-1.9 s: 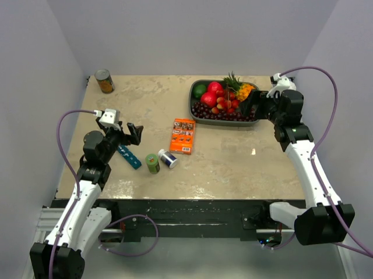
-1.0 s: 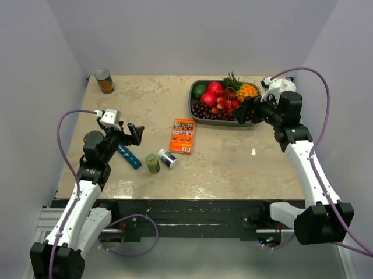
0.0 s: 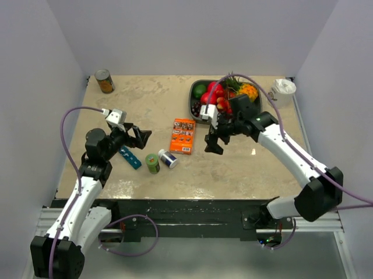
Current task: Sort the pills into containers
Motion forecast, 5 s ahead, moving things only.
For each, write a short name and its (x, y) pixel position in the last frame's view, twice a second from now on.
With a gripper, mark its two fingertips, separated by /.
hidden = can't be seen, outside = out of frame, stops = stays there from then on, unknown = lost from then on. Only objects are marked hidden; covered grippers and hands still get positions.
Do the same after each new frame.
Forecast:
teal weekly pill organizer: (125, 153) (125, 153) (125, 153) (125, 153) (125, 153) (125, 153) (125, 153) (124, 144) (148, 127) (203, 153) (211, 168)
robot's left gripper: (133, 124)/(150, 131) (121, 121)/(141, 125) (116, 122)/(137, 124) (116, 122)/(137, 124) (117, 141)/(134, 133) (119, 155)/(132, 145) (122, 156)/(129, 150) (120, 151)/(127, 145) (145, 129)/(152, 124) (200, 154)/(209, 152) (208, 170)/(216, 169)
robot's right gripper: (205, 151)/(209, 131) (185, 164)/(190, 148) (171, 169)/(180, 155) (173, 169)/(181, 154) (178, 163)/(184, 146) (193, 150)/(202, 135) (200, 144)/(210, 129) (206, 138)/(216, 124) (213, 134)/(225, 121) (238, 124)/(254, 114) (241, 126)/(258, 117)

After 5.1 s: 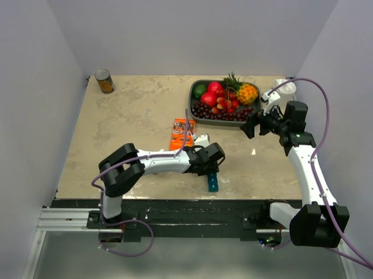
robot's left gripper: (208, 171)/(216, 169) (205, 166)/(221, 163) (191, 145)/(208, 148) (172, 145)/(188, 150) (163, 142)/(180, 147) (159, 144)/(176, 148) (158, 144)/(175, 148) (162, 145)/(179, 150) (164, 147)/(181, 152) stops
robot's right gripper: (241, 126)/(258, 117) (237, 136)/(251, 124) (228, 163)/(228, 162) (213, 175)/(213, 175) (212, 178)/(212, 178) (213, 180)/(213, 179) (217, 170)/(217, 169) (226, 172)/(226, 171) (223, 174)/(223, 173) (227, 171)/(227, 171) (229, 182)/(229, 182)

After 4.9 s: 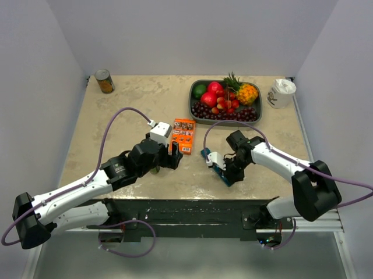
teal weekly pill organizer: (218, 167) (218, 167) (218, 167) (218, 168) (218, 169) (218, 169) (216, 170) (207, 167) (204, 164) (205, 164) hidden
robot's left gripper: (166, 148)/(182, 154) (166, 148)/(182, 154) (166, 149)/(181, 155) (166, 148)/(181, 154) (166, 148)/(182, 155) (165, 148)/(181, 154) (158, 146)/(174, 151) (152, 144)/(168, 153) (178, 156)/(185, 173) (196, 161)/(194, 175) (203, 159)/(201, 168)
robot's right gripper: (229, 183)/(229, 182) (226, 173)/(226, 171) (222, 174)/(222, 174) (222, 166)/(222, 165) (224, 178)/(224, 177) (221, 175)/(225, 158) (220, 180)/(225, 166) (212, 172)/(212, 162) (222, 162)/(224, 143) (222, 176)/(225, 160) (223, 175)/(227, 160)

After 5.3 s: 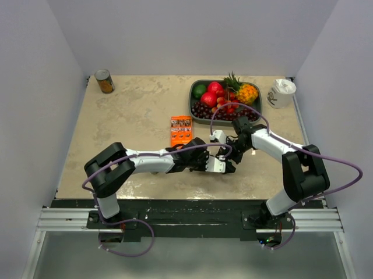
robot's left gripper: (204, 161)/(204, 163) (199, 164)/(199, 173) (203, 148)/(203, 163) (205, 154)/(205, 161) (202, 161)/(203, 169) (201, 162)/(204, 169) (199, 160)/(202, 168) (199, 160)/(202, 168) (200, 160)/(202, 168) (200, 159)/(203, 167) (198, 158)/(204, 171)
robot's right gripper: (223, 172)/(228, 158) (223, 164)/(228, 151) (230, 164)/(235, 151) (229, 165)/(234, 152) (228, 167)/(232, 154) (226, 163)/(229, 154) (224, 154)/(226, 150) (218, 147)/(219, 144) (217, 147)/(220, 143) (220, 144)/(224, 137) (221, 151)/(224, 144)

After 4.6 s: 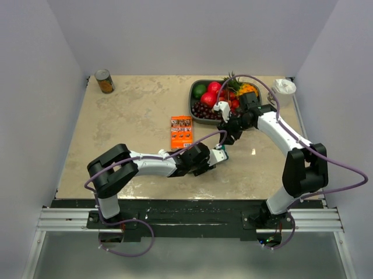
robot's left gripper: (200, 159)/(203, 168) (196, 160)/(202, 174) (190, 164)/(196, 178) (194, 167)/(197, 175) (195, 166)/(199, 174) (196, 165)/(200, 172) (197, 164)/(201, 172) (198, 163)/(201, 170) (198, 162)/(202, 169) (197, 159)/(201, 167) (197, 158)/(202, 166)
robot's right gripper: (220, 144)/(224, 136) (221, 153)/(224, 146) (220, 154)/(223, 147) (217, 157)/(218, 156) (218, 162)/(218, 161) (218, 149)/(218, 149) (220, 156)/(220, 156) (223, 149)/(223, 148) (223, 152)/(224, 151) (223, 147)/(224, 146) (223, 154)/(224, 153)

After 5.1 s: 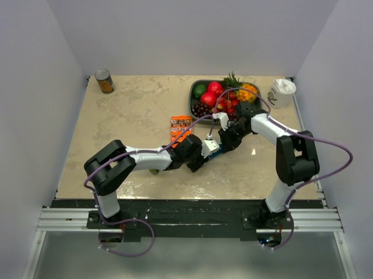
green pill bottle: (153, 163) (153, 163) (153, 163) (153, 163) (153, 163) (153, 163) (153, 163) (153, 163) (166, 159) (187, 156) (195, 156)
robot's left gripper: (197, 158)/(202, 166) (191, 155)/(200, 169) (184, 140)/(197, 157) (158, 136)/(178, 142) (155, 143)/(174, 146) (142, 154)/(162, 157) (142, 159)/(159, 161) (145, 161)/(157, 163) (154, 154)/(165, 158) (179, 151)/(188, 155) (186, 152)/(194, 155)
robot's right gripper: (223, 151)/(224, 150) (225, 145)/(228, 140) (226, 149)/(232, 136) (227, 148)/(235, 132) (227, 148)/(235, 133) (227, 148)/(235, 133) (227, 149)/(235, 134) (227, 149)/(235, 134) (226, 151)/(232, 135) (228, 156)/(226, 138) (215, 169)/(212, 148)

